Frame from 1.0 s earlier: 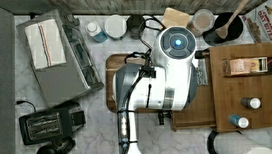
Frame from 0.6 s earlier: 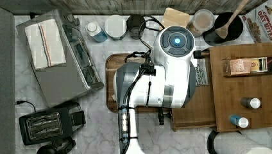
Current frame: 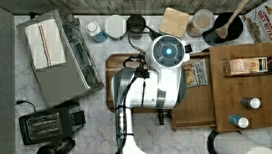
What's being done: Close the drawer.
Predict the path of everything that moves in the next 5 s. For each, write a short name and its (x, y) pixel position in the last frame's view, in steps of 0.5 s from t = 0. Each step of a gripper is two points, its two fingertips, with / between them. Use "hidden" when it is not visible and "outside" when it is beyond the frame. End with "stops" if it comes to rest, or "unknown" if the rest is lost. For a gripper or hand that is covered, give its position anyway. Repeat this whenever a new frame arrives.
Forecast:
wooden drawer with black handle: (191, 91) (191, 91) (191, 91) (191, 91) (191, 91) (193, 90) (200, 90) (217, 88) (229, 87) (231, 87) (232, 87)
gripper: (156, 64)/(152, 63) (148, 64)/(145, 64) (148, 73)/(144, 73) (146, 85)/(143, 84) (148, 93)/(145, 93) (156, 93)/(153, 94) (164, 92)/(161, 93) (182, 87)/(179, 88) (197, 85)/(194, 85) stops

